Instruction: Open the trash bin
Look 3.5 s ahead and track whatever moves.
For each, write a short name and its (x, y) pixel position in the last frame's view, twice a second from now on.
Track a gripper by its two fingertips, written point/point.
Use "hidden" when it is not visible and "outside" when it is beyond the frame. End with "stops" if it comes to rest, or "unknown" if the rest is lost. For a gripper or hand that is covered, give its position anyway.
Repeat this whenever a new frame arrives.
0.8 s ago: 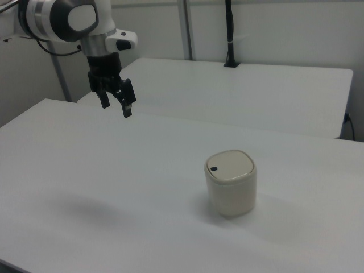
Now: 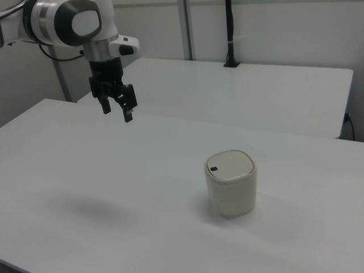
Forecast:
cream trash bin lid: (231, 164) (231, 164) (231, 164) (232, 163) (233, 160) (235, 157) (239, 152) (243, 147)
gripper: (129, 121)/(109, 113) (144, 126)/(142, 124) (198, 131)/(198, 131) (222, 158)/(222, 158) (222, 167)/(222, 167) (221, 166)/(221, 166) (159, 127)/(149, 122) (123, 116)/(98, 111)

